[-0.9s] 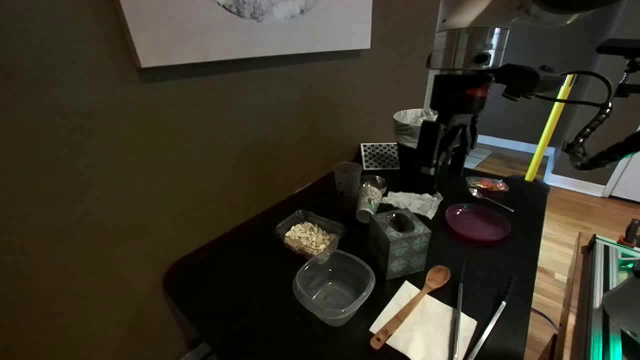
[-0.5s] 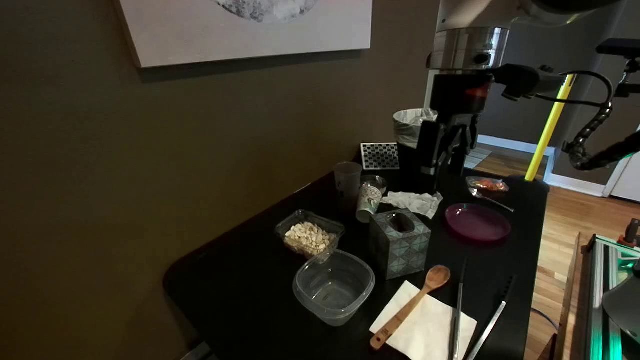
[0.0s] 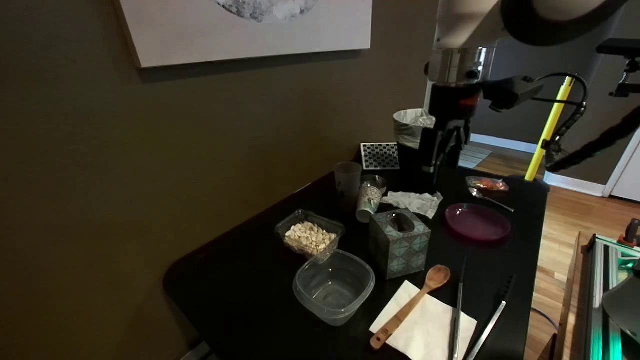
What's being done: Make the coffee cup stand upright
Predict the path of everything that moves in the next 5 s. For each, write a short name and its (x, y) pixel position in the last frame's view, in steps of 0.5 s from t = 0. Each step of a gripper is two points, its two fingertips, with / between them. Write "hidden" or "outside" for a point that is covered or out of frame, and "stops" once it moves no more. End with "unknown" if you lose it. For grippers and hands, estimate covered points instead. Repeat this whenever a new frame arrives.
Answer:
gripper: (450, 168)/(429, 183) (438, 168)/(426, 179) (436, 168)/(424, 179) (434, 168)/(421, 177) (420, 172)/(411, 178) (406, 177)/(399, 183) (403, 180)/(398, 186) (393, 181)/(391, 187) (382, 186)/(380, 194) (375, 189)/(375, 197) (374, 195)/(373, 199)

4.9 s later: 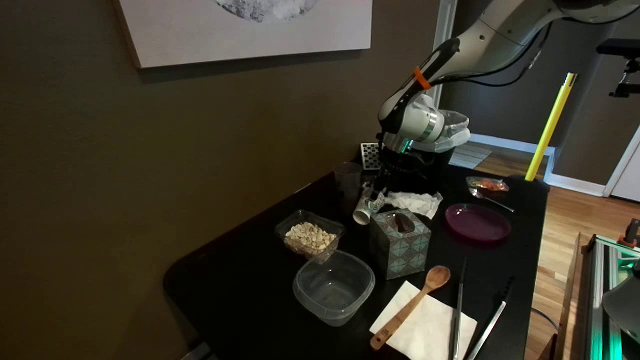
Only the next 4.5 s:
patterned paper coffee cup: (367, 205) (367, 203) (368, 201) (379, 198) (384, 200) stops
gripper: (374, 193)/(374, 199) (373, 195)/(373, 197) (375, 191)/(375, 191) (386, 189)/(386, 190) (391, 192)/(391, 193) (390, 186)/(392, 193) (384, 174)/(388, 192) (394, 164)/(390, 179) (402, 146)/(391, 154) (405, 129)/(392, 133)

